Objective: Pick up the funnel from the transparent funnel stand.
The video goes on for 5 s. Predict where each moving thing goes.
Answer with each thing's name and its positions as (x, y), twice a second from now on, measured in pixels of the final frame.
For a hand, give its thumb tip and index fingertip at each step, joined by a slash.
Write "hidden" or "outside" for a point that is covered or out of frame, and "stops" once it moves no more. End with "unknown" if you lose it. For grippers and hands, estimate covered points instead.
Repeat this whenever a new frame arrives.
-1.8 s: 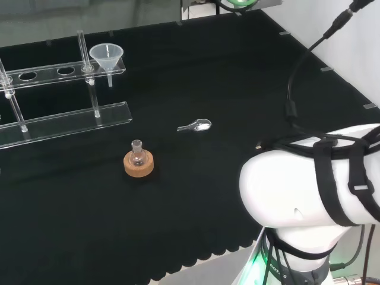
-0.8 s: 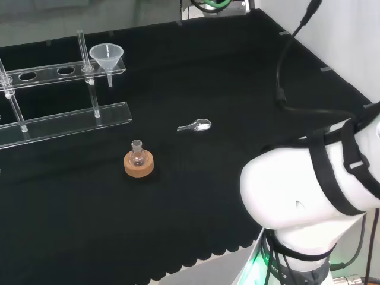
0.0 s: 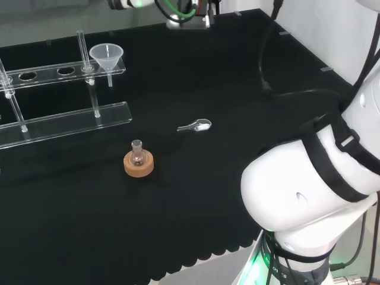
five-fingered robot hand: (112, 5)/(141, 1) (99, 16)/(131, 6) (87, 27)/(121, 11) (76, 29)/(110, 10) (72, 33)/(103, 12) (69, 41)/(98, 16) (69, 48)/(97, 20) (70, 55)/(96, 25) (72, 62)/(93, 29) (73, 63)/(90, 29) (76, 63)/(89, 28)

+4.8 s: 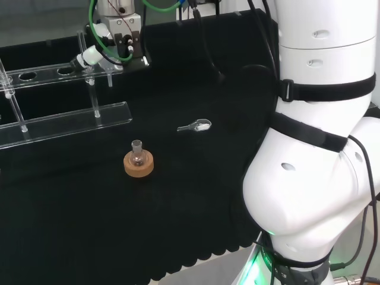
translucent plastic funnel: (107, 59) (107, 59) (107, 59) (107, 60) (107, 61) (107, 62) (107, 62) (107, 61) (107, 58) (107, 54) (105, 46)
five-fingered robot hand: (74, 64)/(88, 30) (78, 62)/(90, 28) (84, 65)/(95, 33) (86, 68)/(97, 37) (88, 70)/(98, 38) (89, 71)/(98, 39) (93, 68)/(100, 39) (93, 68)/(103, 39) (93, 64)/(104, 36) (92, 60)/(105, 32) (91, 52)/(103, 24)

